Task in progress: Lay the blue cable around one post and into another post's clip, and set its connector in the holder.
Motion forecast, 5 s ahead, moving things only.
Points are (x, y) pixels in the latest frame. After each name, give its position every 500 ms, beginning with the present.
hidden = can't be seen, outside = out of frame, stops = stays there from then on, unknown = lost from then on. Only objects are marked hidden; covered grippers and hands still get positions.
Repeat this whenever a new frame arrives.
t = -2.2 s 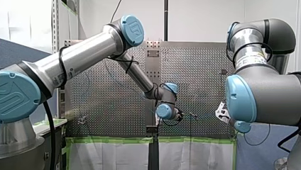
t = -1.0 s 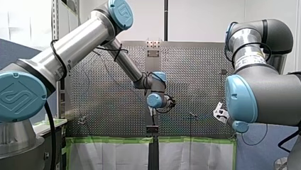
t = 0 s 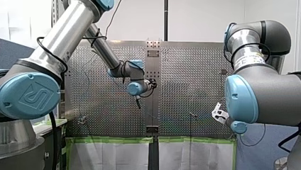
blue cable: (143, 102) (142, 101) (140, 101) (140, 102) (140, 104) (141, 105) (141, 108) (142, 107) (144, 105) (149, 101) (152, 98)
robot's left gripper: (156, 83) (150, 77) (144, 73) (140, 78) (135, 86) (129, 94) (126, 106) (130, 104) stops
robot's right gripper: (221, 114) (221, 115) (221, 115) (220, 116) (220, 116) (219, 116) (218, 116) (222, 114) (215, 104) (205, 95) (201, 90)

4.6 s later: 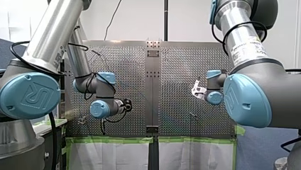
blue cable: (150, 101) (152, 98) (153, 95) (154, 94) (155, 96) (156, 97) stops
robot's left gripper: (131, 105) (131, 106) (131, 106) (131, 106) (131, 106) (130, 108) (130, 110) stops
robot's right gripper: (203, 93) (202, 89) (208, 81) (214, 68) (217, 76) (223, 73) (225, 69) stops

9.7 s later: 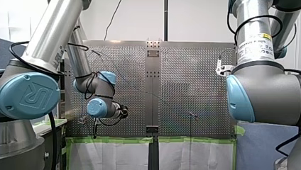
robot's right gripper: (224, 71) (224, 71) (224, 71) (225, 71) (225, 72) (225, 72) (225, 72) (225, 72) (226, 72) (229, 72) (233, 73)

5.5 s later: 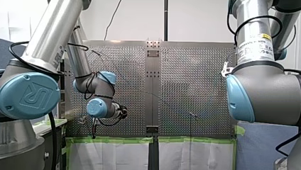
robot's left gripper: (126, 113) (126, 113) (126, 113) (124, 112) (123, 107) (122, 105) (118, 104) stops
robot's right gripper: (237, 76) (237, 76) (228, 78) (217, 79) (201, 79) (187, 83) (178, 92) (163, 93) (159, 98) stops

